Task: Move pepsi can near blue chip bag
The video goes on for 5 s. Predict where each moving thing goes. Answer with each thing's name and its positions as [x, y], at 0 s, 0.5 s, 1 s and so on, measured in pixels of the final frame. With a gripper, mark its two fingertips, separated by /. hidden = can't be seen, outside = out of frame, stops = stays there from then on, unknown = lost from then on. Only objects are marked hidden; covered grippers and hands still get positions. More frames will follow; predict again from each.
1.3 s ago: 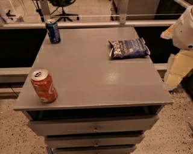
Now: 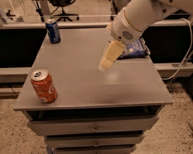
blue pepsi can: [53, 31] [53, 31] [53, 31] [53, 31] [53, 31] [53, 31] [53, 31] [53, 31] [54, 30] [59, 29] [76, 31]
robot gripper: [101, 69]/[107, 28] [90, 65]/[99, 27] [78, 57]/[90, 24] [66, 47]/[82, 20] [57, 42]/[74, 20] [49, 39]/[66, 20] [44, 37]/[58, 22] [43, 34]/[52, 24] [45, 31]/[51, 24] [51, 29]/[55, 24] [68, 32]/[72, 25]

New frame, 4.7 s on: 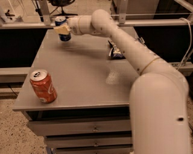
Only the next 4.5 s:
blue pepsi can: [63, 29] [82, 32] [101, 32] [103, 35] [104, 37] [105, 39] stops
robot gripper: [55, 29]/[59, 23] [74, 33]/[79, 25] [94, 35]/[98, 26] [95, 37]/[100, 28] [97, 39]/[101, 30] [98, 41]/[102, 31] [98, 44]/[103, 32] [99, 50]/[112, 29] [104, 53]/[119, 29] [111, 55]/[128, 28]

